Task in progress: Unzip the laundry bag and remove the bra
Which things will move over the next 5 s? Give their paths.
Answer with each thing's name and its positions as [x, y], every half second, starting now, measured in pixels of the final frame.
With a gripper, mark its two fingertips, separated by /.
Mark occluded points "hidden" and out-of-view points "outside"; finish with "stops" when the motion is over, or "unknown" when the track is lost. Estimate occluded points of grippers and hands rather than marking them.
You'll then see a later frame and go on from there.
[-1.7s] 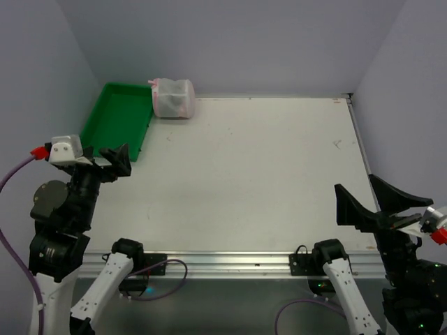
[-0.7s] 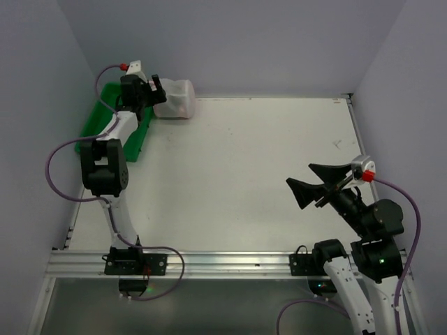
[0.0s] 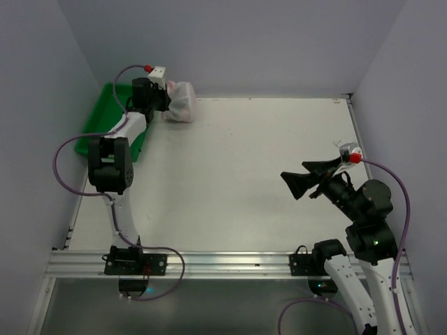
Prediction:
white mesh laundry bag with pink trim: [179, 102] [204, 141] [229, 181] [238, 191] [237, 191] [237, 191] [237, 191] [234, 187] [230, 182] stops
robot's left gripper: [172, 100]/[172, 100] [205, 130]/[205, 130] [231, 184]/[232, 185] [233, 190]/[253, 207] [221, 201]/[247, 207] [208, 205]/[227, 199] [219, 201]/[230, 196] [222, 189]/[222, 189] [220, 180]/[220, 180] stops
robot's right gripper: [283, 171]/[302, 161] [281, 178]/[300, 168] [280, 185]/[298, 178] [285, 182]/[304, 180] [284, 181]/[303, 181] [274, 183]/[292, 182] [262, 189]/[280, 185] [249, 199]/[267, 194] [239, 205]/[250, 202] [237, 198]/[244, 196] [237, 193]/[243, 191]

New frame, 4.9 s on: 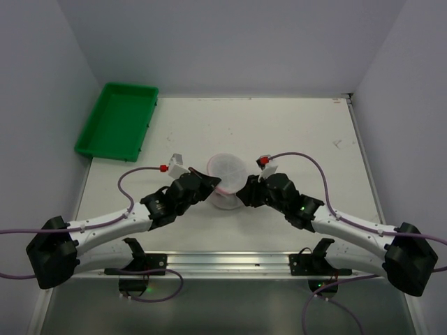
white mesh laundry bag with pink trim: [228, 181] [227, 181] [225, 181] [224, 182] [225, 181] [226, 175] [224, 174] [223, 174] [223, 173] [218, 166] [226, 168]
robot's left gripper: [219, 179]/[219, 179] [219, 179]/[219, 179] [219, 178]/[219, 178] [217, 179]/[217, 179] [210, 179]/[210, 179] [205, 155]/[213, 152] [197, 173]/[212, 164] [214, 188]/[221, 183] [219, 181]/[219, 181] [214, 168]/[214, 168] [219, 177]/[219, 177]
robot's right gripper: [237, 193]/[243, 191] [237, 192]/[243, 190] [236, 192]/[239, 191] [238, 191]/[238, 191] [250, 189]/[250, 189] [242, 191]/[242, 191] [234, 189]/[234, 189] [227, 193]/[227, 193] [242, 190]/[243, 190] [252, 189]/[252, 189] [235, 185]/[245, 180]

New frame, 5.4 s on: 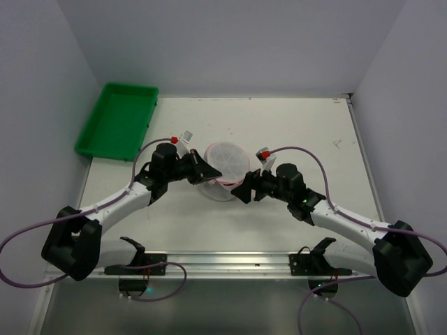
white mesh laundry bag with pink trim: [225, 171] [226, 172] [226, 172] [227, 172] [228, 174] [241, 163] [247, 168] [245, 168] [233, 169] [233, 162] [230, 163]
robot's left gripper: [221, 174]/[221, 174] [221, 174]/[221, 174] [221, 174]/[221, 174] [221, 175]/[221, 175] [219, 179]/[219, 179] [222, 159]/[228, 158] [206, 170]/[222, 163] [230, 176]/[230, 176] [216, 170]/[216, 170] [210, 154]/[227, 149] [217, 173]/[224, 170]
robot's right gripper: [232, 191]/[243, 184] [230, 192]/[239, 185] [231, 192]/[236, 187] [236, 187]/[236, 187] [250, 185]/[250, 185] [244, 187]/[244, 187] [228, 188]/[228, 188] [229, 186]/[229, 186] [255, 181]/[255, 181] [228, 184]/[228, 183] [216, 184]/[217, 184]

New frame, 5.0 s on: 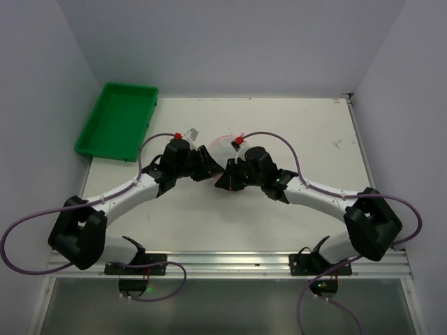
white mesh laundry bag with pink trim: [230, 163] [228, 166] [233, 166] [228, 165] [226, 170] [221, 181] [218, 179] [217, 179] [217, 179] [219, 179] [228, 181]
robot's left gripper: [217, 173]/[224, 170] [214, 167]/[214, 167] [208, 154]/[226, 149] [216, 175]/[224, 172] [220, 174]/[220, 174] [205, 202]/[220, 198] [187, 159]/[208, 156] [187, 168]/[202, 166] [192, 174]/[198, 173] [198, 167]/[199, 167] [249, 170]/[260, 173]
robot's right gripper: [216, 184]/[217, 184] [245, 181]/[245, 181] [220, 186]/[221, 186] [216, 182]/[216, 182] [243, 180]/[243, 180] [249, 180]/[262, 179] [253, 180]/[268, 180] [256, 184]/[272, 184] [256, 183]/[273, 183] [257, 184]/[274, 183] [273, 177]/[291, 179]

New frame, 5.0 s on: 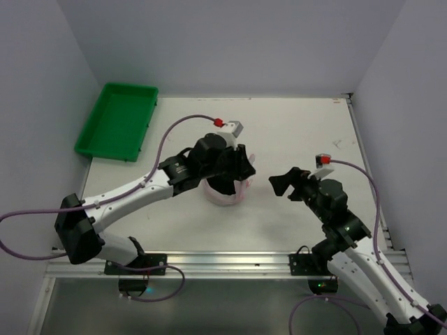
white mesh laundry bag with pink trim: [228, 181] [235, 185] [241, 189] [242, 188] [235, 185] [231, 187] [238, 187] [242, 195] stops
black bra: [222, 183] [221, 181] [221, 180] [220, 181] [218, 180] [217, 179] [220, 176] [232, 169] [182, 96] [142, 97] [126, 110]
robot's left gripper: [246, 169]/[255, 171] [247, 169]/[269, 178] [218, 166]/[238, 170] [206, 178]/[225, 180] [204, 180]/[223, 181] [210, 180]/[226, 181] [221, 176]/[221, 176] [228, 163]/[228, 163] [170, 85]/[170, 85] [113, 83]/[113, 83] [115, 97]/[120, 94]
robot's right gripper: [271, 177]/[289, 179] [289, 176]/[307, 180] [247, 171]/[263, 172] [236, 174]/[244, 174] [235, 167]/[236, 167] [230, 172]/[231, 171] [237, 174]/[237, 174] [247, 174]/[247, 174] [248, 177]/[248, 177] [246, 180]/[246, 180] [243, 181]/[243, 181]

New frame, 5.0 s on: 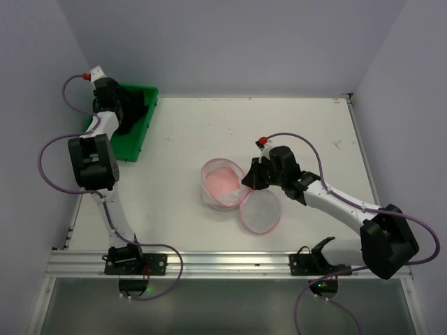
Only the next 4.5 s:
white mesh laundry bag with pink trim: [240, 194] [239, 194] [240, 193] [241, 198] [240, 201] [243, 200] [244, 194] [242, 202] stops
pink bra: [223, 185] [223, 185] [223, 185] [222, 186] [222, 187] [227, 188] [233, 184] [219, 160] [170, 119] [106, 79]
robot's left gripper: [116, 100]/[123, 96] [118, 97]/[138, 87] [217, 154]/[234, 157] [218, 178]/[233, 181] [213, 181]/[231, 183] [227, 185]/[227, 185] [234, 184]/[234, 184] [217, 143]/[217, 143] [140, 78]/[140, 78] [77, 62]/[77, 62]
robot's right gripper: [243, 181]/[243, 181] [242, 180]/[242, 180] [242, 177]/[243, 177] [245, 182]/[245, 182] [243, 184]/[243, 184] [243, 185]/[243, 185] [248, 171]/[248, 171] [251, 189]/[251, 189] [248, 188]/[249, 188] [247, 189]/[247, 189]

